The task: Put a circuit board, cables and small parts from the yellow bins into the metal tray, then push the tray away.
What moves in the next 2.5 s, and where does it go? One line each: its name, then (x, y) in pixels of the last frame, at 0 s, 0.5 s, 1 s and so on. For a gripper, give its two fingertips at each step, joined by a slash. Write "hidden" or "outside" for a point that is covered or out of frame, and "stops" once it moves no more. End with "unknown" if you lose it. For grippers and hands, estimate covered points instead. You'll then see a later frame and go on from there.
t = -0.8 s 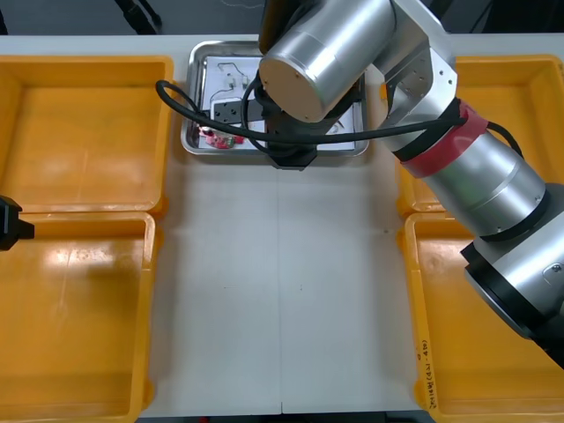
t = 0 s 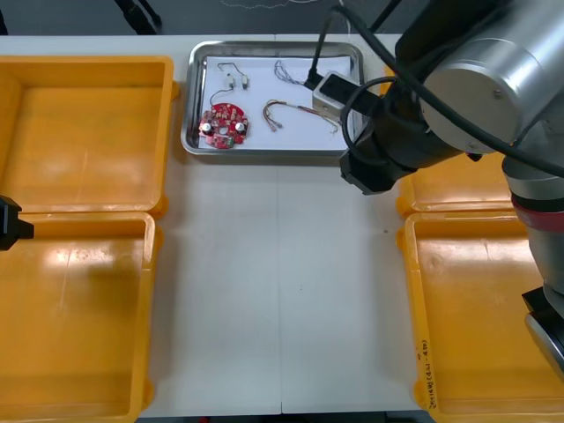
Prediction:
robot's right gripper: (345, 179)/(363, 153) (391, 183)/(416, 167) (416, 222)/(444, 212) (465, 231)/(496, 227) (484, 246)/(516, 244) (483, 250)/(514, 250)

